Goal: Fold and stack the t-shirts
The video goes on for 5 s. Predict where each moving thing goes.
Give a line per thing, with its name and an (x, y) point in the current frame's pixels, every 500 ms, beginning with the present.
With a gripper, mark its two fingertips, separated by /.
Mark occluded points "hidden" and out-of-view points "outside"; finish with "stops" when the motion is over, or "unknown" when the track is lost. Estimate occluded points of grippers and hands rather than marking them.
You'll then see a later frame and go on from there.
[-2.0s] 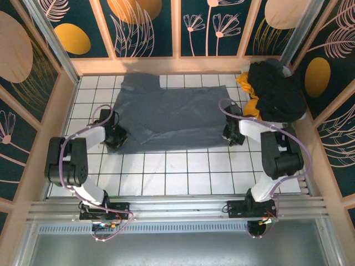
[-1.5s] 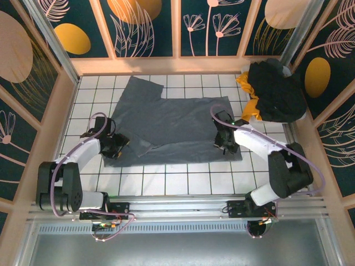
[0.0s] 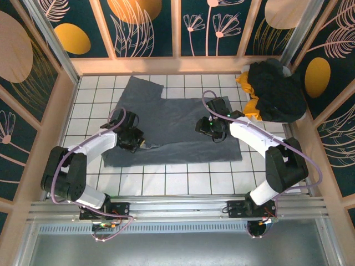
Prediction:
gray t-shirt: (169, 128) (169, 128) (169, 128) (169, 128) (165, 134) (164, 144) stops
robot's left gripper: (142, 143)/(142, 143) (153, 125)/(153, 124) (148, 127)/(158, 123) (122, 144)/(125, 142) (115, 153)/(117, 150) (106, 152)/(109, 148) (112, 99)/(116, 96) (114, 93)/(118, 90) (120, 89)/(127, 84) (125, 91)/(125, 91) (126, 98)/(126, 98)
robot's right gripper: (199, 129)/(207, 133) (201, 128)/(209, 132) (202, 128)/(210, 132) (218, 145)/(224, 148) (216, 155)/(222, 158) (214, 160)/(224, 165) (213, 119)/(222, 123) (215, 119)/(223, 124) (218, 121)/(226, 126) (222, 121)/(230, 126) (229, 116)/(236, 120)

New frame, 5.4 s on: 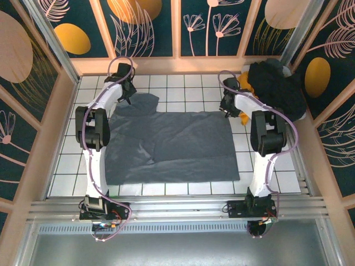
gray t-shirt: (164, 144) (164, 144) (164, 145) (165, 151) (166, 156) (166, 158) (166, 159) (166, 159) (165, 159) (165, 160) (165, 152)
robot's left gripper: (125, 94)/(125, 94) (126, 96)/(126, 96) (123, 97)/(123, 97) (110, 111)/(111, 111) (104, 132)/(105, 132) (97, 143)/(97, 142) (97, 162)/(97, 162) (98, 169)/(99, 169) (100, 175)/(100, 174) (99, 175)/(110, 158) (116, 142)/(116, 142)
robot's right gripper: (226, 109)/(232, 112) (223, 109)/(227, 112) (224, 111)/(224, 111) (226, 118)/(226, 118) (232, 133)/(233, 133) (234, 143)/(234, 143) (236, 150)/(236, 150) (233, 148)/(239, 150) (227, 144)/(234, 147) (225, 143)/(231, 145) (214, 143)/(220, 144)

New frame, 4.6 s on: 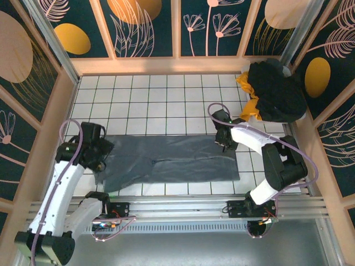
gray t-shirt: (165, 160) (165, 150) (166, 139) (168, 134) (168, 134) (168, 134) (168, 133) (168, 133) (168, 133) (168, 133) (174, 130)
robot's left gripper: (99, 163)/(109, 148) (115, 143)/(115, 143) (119, 114)/(119, 113) (110, 123)/(112, 120) (108, 139)/(113, 134) (111, 143)/(114, 140) (112, 140)/(112, 139) (110, 131)/(110, 131) (102, 136)/(109, 131) (99, 123)/(104, 119) (128, 130)/(130, 126)
robot's right gripper: (223, 142)/(230, 144) (214, 141)/(219, 143) (215, 124)/(221, 127) (208, 126)/(216, 128) (207, 136)/(215, 138) (207, 137)/(215, 140) (207, 138)/(215, 140) (207, 137)/(216, 140) (207, 137)/(216, 140) (218, 130)/(225, 132) (219, 129)/(224, 130)

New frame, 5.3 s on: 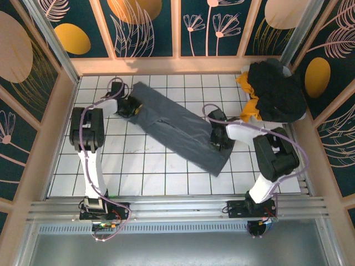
gray t-shirt: (177, 129) (190, 131) (190, 131) (189, 130) (186, 131) (186, 124) (185, 116) (185, 112) (185, 110) stops
robot's left gripper: (138, 110)/(141, 106) (175, 89)/(178, 82) (166, 96)/(173, 89) (160, 163)/(169, 158) (161, 183)/(170, 178) (171, 182)/(171, 182) (171, 142)/(172, 141) (167, 111)/(167, 111) (158, 118)/(164, 111) (161, 143)/(166, 136) (167, 139)/(169, 136)
robot's right gripper: (218, 143)/(223, 145) (200, 161)/(208, 165) (218, 166)/(227, 170) (221, 172)/(222, 172) (212, 178)/(212, 178) (213, 178)/(213, 178) (211, 140)/(211, 140) (206, 108)/(206, 108) (205, 107)/(218, 112) (208, 133)/(217, 137) (208, 137)/(211, 138)

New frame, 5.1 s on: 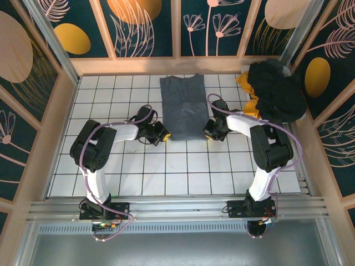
gray t-shirt: (185, 109) (183, 124) (186, 120) (186, 113) (187, 111) (186, 109) (186, 108) (185, 106) (135, 96) (106, 95) (106, 95)
robot's left gripper: (169, 136)/(169, 136) (161, 151)/(161, 150) (161, 133)/(161, 133) (166, 100)/(166, 99) (167, 92)/(172, 84) (172, 127)/(178, 116) (188, 128)/(191, 118) (191, 121)/(191, 121) (143, 105)/(143, 105) (111, 109)/(111, 108) (104, 114)/(111, 101)
robot's right gripper: (209, 136)/(209, 136) (205, 155)/(205, 155) (207, 141)/(207, 141) (211, 107)/(211, 107) (209, 91)/(218, 98) (217, 103)/(226, 110) (219, 121)/(227, 130) (219, 121)/(228, 130) (218, 119)/(226, 128) (211, 115)/(219, 123) (205, 107)/(215, 116)

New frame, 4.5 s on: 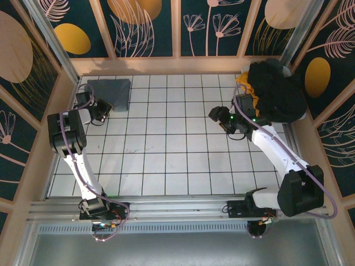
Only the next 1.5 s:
robot's left gripper: (111, 109)/(111, 108) (104, 113)/(111, 102) (102, 116)/(113, 101) (88, 136)/(106, 127)
robot's right gripper: (211, 115)/(219, 123) (205, 108)/(215, 116) (229, 101)/(244, 112) (243, 132)/(263, 138)

